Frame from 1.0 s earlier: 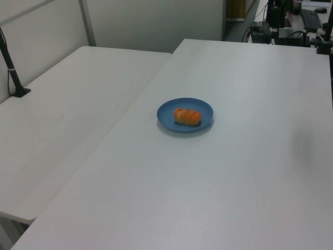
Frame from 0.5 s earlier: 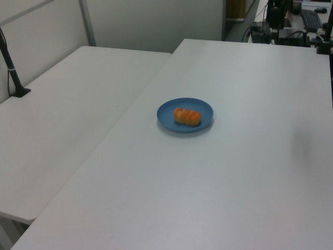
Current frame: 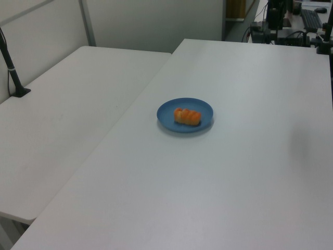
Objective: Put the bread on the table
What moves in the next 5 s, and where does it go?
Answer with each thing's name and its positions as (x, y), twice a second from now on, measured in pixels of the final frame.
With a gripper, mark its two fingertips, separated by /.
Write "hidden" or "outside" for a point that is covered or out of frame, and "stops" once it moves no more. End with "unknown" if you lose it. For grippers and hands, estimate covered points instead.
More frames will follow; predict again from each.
orange bread roll: (187, 117) (187, 117) (187, 117) (187, 117) (187, 117) (187, 117) (187, 117) (186, 115) (185, 105) (197, 79) (214, 56)
gripper: (278, 30)/(273, 40) (252, 31)/(246, 41) (222, 48)/(216, 58) (202, 76)/(194, 87) (195, 96)/(186, 107) (192, 108)/(184, 119) (191, 112)/(183, 123) (186, 117)/(184, 120) (184, 107)/(183, 109) (198, 81)/(197, 83) (213, 58)/(212, 60)

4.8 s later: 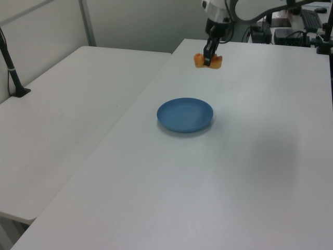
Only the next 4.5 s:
orange bread roll: (208, 61) (223, 48) (216, 55) (207, 69) (202, 78) stops
gripper: (208, 64)/(206, 65) (224, 49)/(223, 51) (217, 56)/(216, 57) (204, 73)/(204, 75) (202, 77)/(199, 83) (204, 74)/(199, 85) (204, 72)/(199, 83) (204, 57)/(199, 68) (212, 45)/(207, 55) (243, 40)/(240, 51)

